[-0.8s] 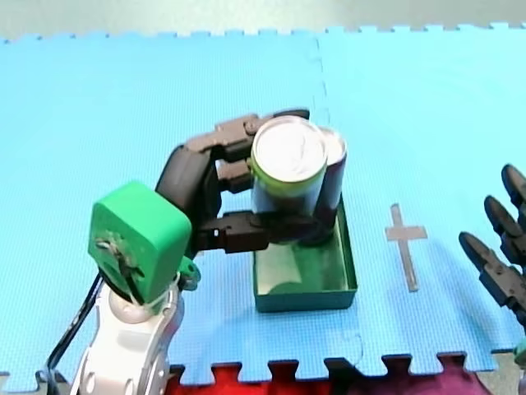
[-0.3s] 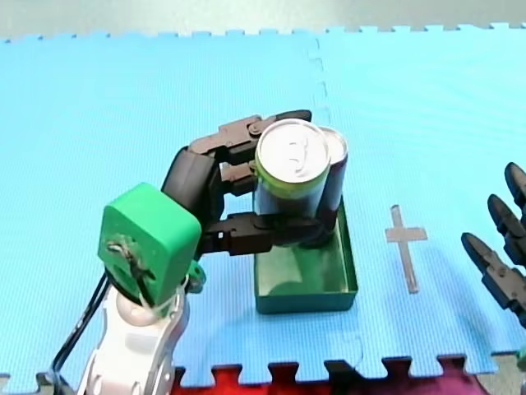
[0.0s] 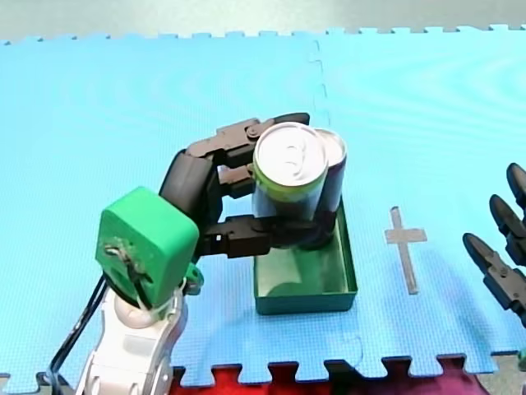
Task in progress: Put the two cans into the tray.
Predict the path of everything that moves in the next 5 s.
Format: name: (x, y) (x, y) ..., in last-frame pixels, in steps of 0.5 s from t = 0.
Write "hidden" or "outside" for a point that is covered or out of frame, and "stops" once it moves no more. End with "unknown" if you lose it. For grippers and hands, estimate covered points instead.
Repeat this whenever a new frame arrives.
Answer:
green drink can: (288, 186) (281, 198) (276, 205) (275, 206) (277, 209) (279, 219) (280, 229) (279, 236) (275, 240) (272, 242) (285, 237)
robot's left hand: (314, 193) (306, 207) (302, 209) (303, 208) (302, 210) (306, 222) (305, 234) (302, 243) (300, 245) (297, 247) (295, 246)

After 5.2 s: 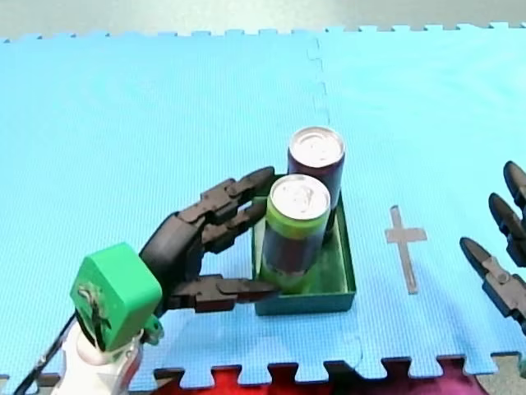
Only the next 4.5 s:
green drink can: (293, 235) (282, 242) stops
robot's left hand: (272, 247) (264, 248) (261, 253) (208, 242) (179, 222) (191, 214) (200, 210) (199, 209) (186, 210) (164, 212)
robot's right hand: (473, 222) (475, 222) (475, 222) (477, 223) (475, 225) (448, 227) (416, 223) (412, 216) (415, 216) (427, 219)

